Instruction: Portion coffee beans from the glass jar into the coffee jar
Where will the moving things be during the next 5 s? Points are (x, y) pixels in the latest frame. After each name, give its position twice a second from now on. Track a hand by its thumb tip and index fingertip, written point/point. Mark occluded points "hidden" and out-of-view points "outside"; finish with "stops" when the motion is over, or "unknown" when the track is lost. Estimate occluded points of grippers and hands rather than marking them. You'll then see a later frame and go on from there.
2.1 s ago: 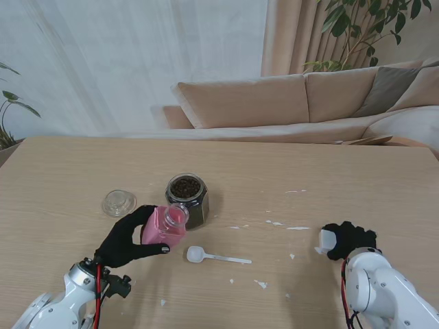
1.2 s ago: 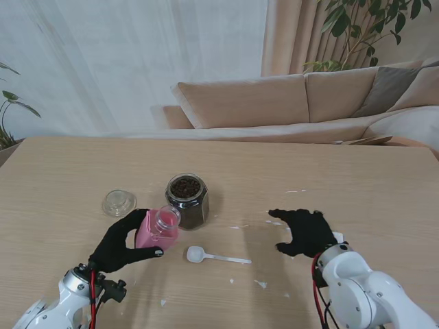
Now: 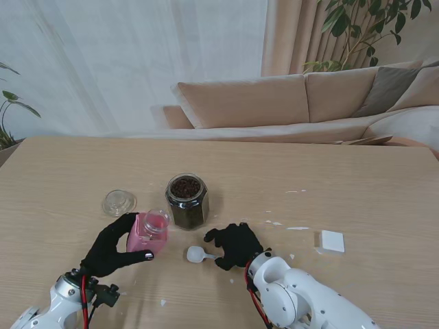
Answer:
pink coffee jar: (147, 234) (147, 234) (147, 233) (147, 232) (145, 231) (145, 231) (144, 230) (143, 230) stops
left robot hand: (152, 256)/(139, 214) (152, 256)/(139, 214) (151, 254)/(138, 212) (151, 253)/(137, 212) (149, 252)/(136, 211) (149, 252)/(135, 211) (148, 252)/(134, 210) (147, 252)/(133, 210) stops
right robot hand: (216, 261)/(205, 239) (217, 263)/(206, 243) (215, 262)/(203, 244) (214, 262)/(202, 246) (213, 263)/(201, 247) (214, 261)/(202, 248) (215, 260)/(203, 249) (214, 263)/(202, 250) (210, 269)/(200, 252) (212, 266)/(200, 251) (214, 263)/(201, 251)

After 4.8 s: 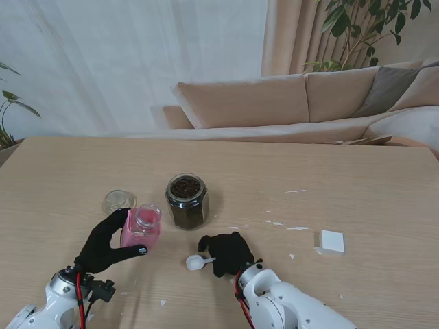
pink coffee jar: (141, 228) (141, 228) (140, 228) (137, 226) (135, 224) stops
white plastic scoop: (214, 259) (215, 260) (216, 250) (216, 222) (217, 194) (212, 183) (205, 182) (198, 181) (200, 179) (202, 177) (201, 181)
left robot hand: (145, 250)/(130, 209) (145, 250)/(130, 209) (145, 250)/(130, 209) (143, 247)/(127, 207) (141, 244)/(124, 205) stops
right robot hand: (214, 263)/(200, 249) (213, 263)/(203, 253) (214, 254)/(205, 243) (215, 226)/(207, 217) (216, 198)/(209, 190) (211, 188)/(204, 180) (202, 188)/(195, 179) (194, 188)/(187, 179) (195, 186)/(188, 176) (196, 184)/(189, 173) (197, 188)/(191, 179)

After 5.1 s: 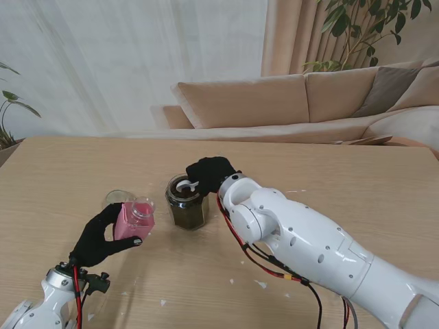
pink coffee jar: (134, 221) (135, 221) (139, 221) (145, 219) (148, 216) (152, 214) (156, 212) stops
white plastic scoop: (201, 182) (201, 183) (203, 181) (204, 178) (204, 176) (201, 173) (196, 177) (193, 178) stops
left robot hand: (141, 241)/(124, 204) (141, 241)/(125, 204) (144, 241)/(128, 204) (150, 239)/(135, 202) (154, 235)/(138, 200) (157, 232)/(141, 198) (162, 229)/(146, 196) stops
right robot hand: (197, 188)/(191, 180) (198, 188)/(193, 181) (202, 185)/(197, 178) (203, 181)/(198, 176) (203, 179)/(198, 173) (200, 176)/(195, 170) (196, 180)/(190, 175) (193, 182)/(186, 176) (190, 181)/(182, 174) stops

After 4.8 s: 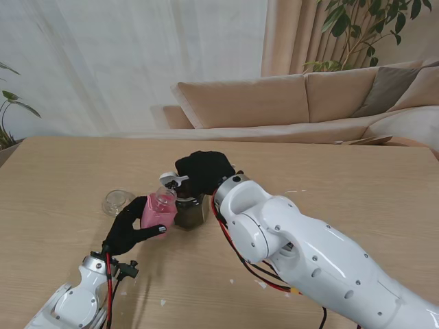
pink coffee jar: (158, 212) (158, 212) (158, 212) (158, 212) (157, 211) (157, 210) (157, 210) (155, 210) (153, 209) (150, 208) (148, 206)
white plastic scoop: (190, 175) (191, 176) (190, 177) (189, 177) (188, 177) (188, 176) (189, 178) (195, 174) (209, 171) (209, 175) (205, 180)
left robot hand: (165, 229)/(148, 197) (165, 229)/(148, 197) (165, 229)/(148, 196) (165, 228)/(148, 196) (164, 227)/(147, 196) (164, 227)/(146, 195) (163, 227)/(146, 195) (162, 226)/(144, 195) (159, 226)/(142, 194) (156, 224)/(138, 193) (154, 223)/(135, 192)
right robot hand: (188, 182)/(180, 173) (189, 183)/(182, 175) (188, 183)/(181, 175) (186, 184)/(180, 175) (184, 185)/(179, 175) (182, 186)/(176, 174) (180, 189)/(175, 176) (189, 183)/(185, 171) (205, 178)/(202, 167) (205, 182)/(203, 171) (200, 187)/(198, 175)

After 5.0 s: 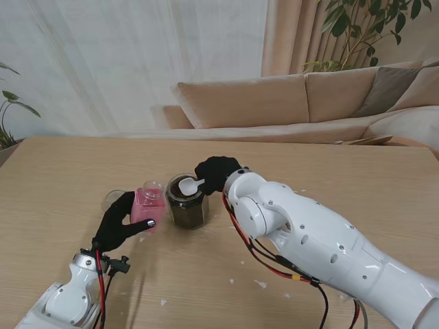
white plastic scoop: (205, 180) (203, 182) (202, 181) (201, 178) (201, 175) (204, 175) (202, 178) (203, 175) (201, 172) (193, 174) (188, 176)
left robot hand: (154, 223)/(135, 192) (154, 223)/(135, 192) (154, 223)/(135, 192) (153, 223)/(135, 192) (153, 223)/(134, 192) (153, 223)/(134, 192) (153, 223)/(134, 192) (154, 223)/(135, 192) (157, 224)/(139, 193) (160, 225)/(143, 194) (161, 225)/(144, 195)
right robot hand: (200, 187)/(198, 175) (196, 188)/(194, 177) (194, 186)/(193, 175) (192, 184)/(188, 173) (192, 182)/(187, 171) (194, 183)/(189, 172) (193, 185)/(190, 174) (195, 181)/(196, 170) (190, 177)/(192, 166) (181, 178)/(182, 167) (174, 182)/(172, 168)

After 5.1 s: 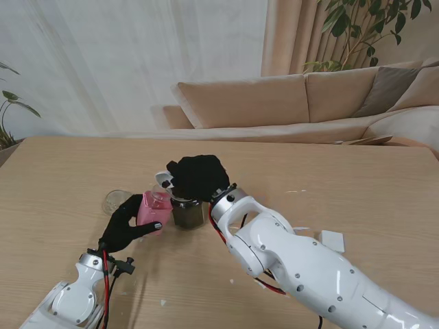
pink coffee jar: (154, 209) (154, 209) (154, 209) (154, 209) (154, 209) (152, 209) (152, 209) (152, 208) (146, 205) stops
white plastic scoop: (187, 176) (187, 178) (185, 178) (183, 179) (184, 179) (185, 176) (185, 177) (187, 174) (202, 169) (202, 174) (201, 179)
left robot hand: (160, 225)/(143, 195) (160, 225)/(143, 194) (160, 225)/(143, 194) (160, 225)/(143, 194) (160, 225)/(143, 194) (158, 225)/(141, 195) (158, 225)/(141, 195) (158, 224)/(141, 194) (153, 222)/(134, 192) stops
right robot hand: (173, 183)/(169, 169) (172, 186)/(168, 172) (170, 187)/(165, 173) (170, 188)/(163, 175) (170, 188)/(164, 174) (171, 186)/(165, 171) (171, 186)/(165, 171) (174, 183)/(169, 168) (189, 176)/(185, 163) (191, 179)/(186, 168) (192, 186)/(188, 175)

